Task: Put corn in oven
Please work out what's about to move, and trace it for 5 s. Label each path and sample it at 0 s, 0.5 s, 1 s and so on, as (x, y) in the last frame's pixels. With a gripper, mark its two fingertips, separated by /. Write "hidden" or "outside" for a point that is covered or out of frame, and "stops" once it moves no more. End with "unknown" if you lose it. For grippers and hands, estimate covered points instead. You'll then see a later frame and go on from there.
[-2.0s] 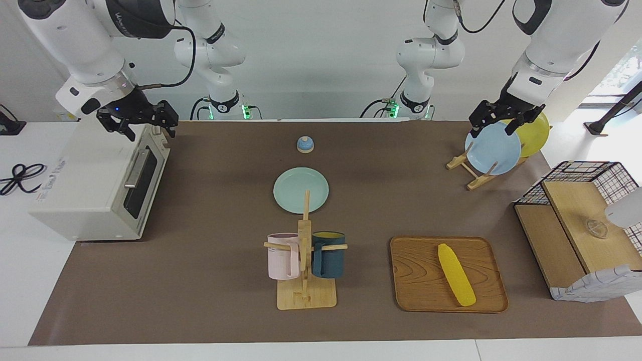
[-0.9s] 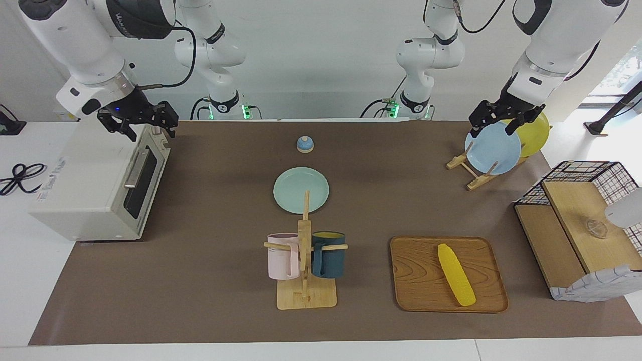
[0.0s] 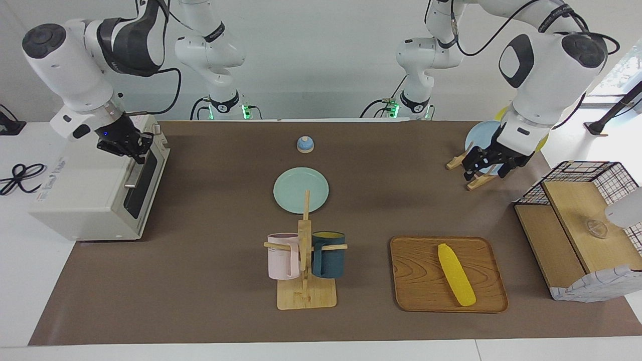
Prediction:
yellow corn cob: (456, 274) (456, 274) (456, 274) (456, 274) (456, 274) (456, 272) (448, 248) (414, 200) (366, 175) (332, 173) (307, 182)
oven door with glass window: (143, 182) (143, 182) (143, 182) (144, 182) (145, 182) (151, 183) (161, 188) (169, 193) (173, 196) stops
robot's left gripper: (470, 178)/(501, 175) (462, 221)/(492, 218) (445, 259)/(474, 255) (447, 274)/(475, 270) (446, 286)/(473, 282) (451, 286)/(467, 284) (449, 268)/(466, 265) (413, 214)/(431, 212) (352, 182)/(368, 180) (315, 179)/(331, 180) (295, 188)/(310, 189)
robot's right gripper: (141, 161)/(141, 161) (137, 167)/(138, 167) (136, 169)/(136, 169) (136, 169)/(136, 169) (138, 169)/(139, 169) (160, 174)/(160, 174) (182, 183)/(183, 183) (196, 193)/(197, 193) (200, 197)/(201, 196) stops

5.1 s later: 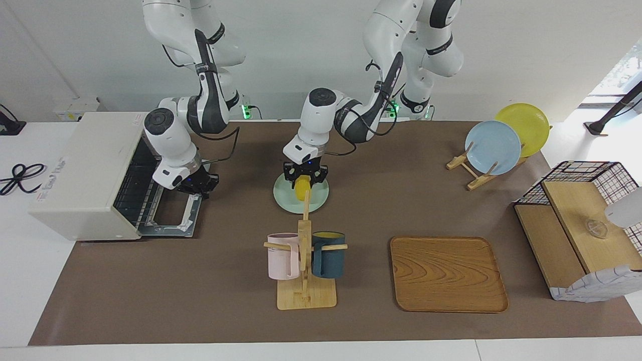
yellow corn cob: (302, 185) (302, 188) (302, 189) (302, 190) (302, 190) (301, 190) (299, 190) (298, 190) (295, 190) (291, 191) (268, 193)
pale green plate: (301, 190) (301, 190) (301, 190) (301, 190) (301, 190) (301, 190) (301, 190) (301, 190) (299, 190) (295, 191) (271, 192)
robot's left gripper: (293, 189)/(308, 190) (291, 191)/(308, 193) (297, 193)/(323, 194) (361, 184)/(390, 182) (441, 167)/(472, 165) (457, 148)/(489, 146) (457, 144)/(489, 142) (466, 150)/(498, 147) (471, 159)/(504, 156) (473, 147)/(506, 144) (471, 147)/(504, 144)
robot's right gripper: (206, 197)/(206, 197) (220, 196)/(220, 196) (216, 197)/(222, 196) (227, 197)/(245, 193) (286, 180)/(314, 176) (307, 188)/(333, 186) (312, 188)/(335, 186) (314, 190)/(333, 188) (317, 190)/(329, 189) (322, 189)/(323, 189) (304, 186)/(305, 186)

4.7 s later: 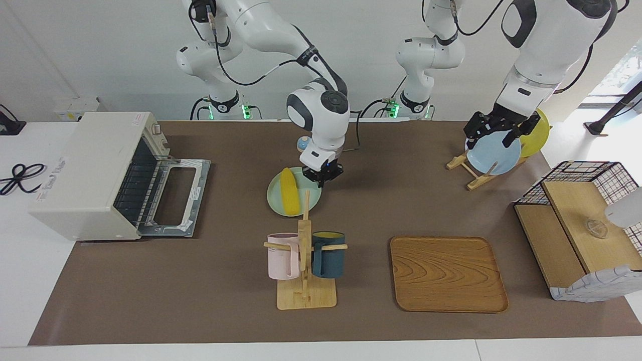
yellow corn cob: (290, 192) (254, 194) (204, 189) (172, 184) (152, 187) (136, 189) (134, 187) (134, 187) (138, 185) stops
pale green plate: (294, 192) (257, 193) (207, 188) (177, 184) (157, 186) (141, 187) stops
robot's right gripper: (319, 187)/(320, 187) (291, 187)/(292, 187) (225, 183)/(226, 183) (193, 178)/(194, 178) (176, 181)/(177, 181) (168, 180)/(169, 180) (166, 178)/(167, 178) (166, 176)/(167, 176) (163, 176)/(169, 175) (162, 177)/(171, 176) (192, 182)/(193, 182)

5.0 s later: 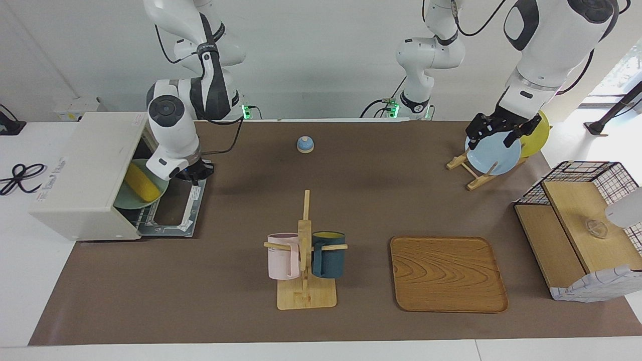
yellow corn cob: (141, 182) (141, 182) (141, 182) (143, 182) (139, 181) (132, 181) (126, 183) stops
pale green plate: (139, 185) (139, 185) (139, 185) (141, 185) (136, 183) (130, 183) (124, 183) stops
oven door with glass window: (177, 198) (177, 198) (177, 198) (176, 197) (169, 193) (156, 187) (143, 182) stops
robot's right gripper: (194, 183)/(195, 183) (208, 197)/(208, 197) (208, 197)/(208, 197) (205, 197)/(205, 197) (199, 192)/(199, 192) (163, 174)/(163, 174) (139, 168)/(139, 168) (136, 154)/(138, 154) (137, 137)/(151, 134) (128, 137)/(164, 130) (138, 136)/(174, 130)

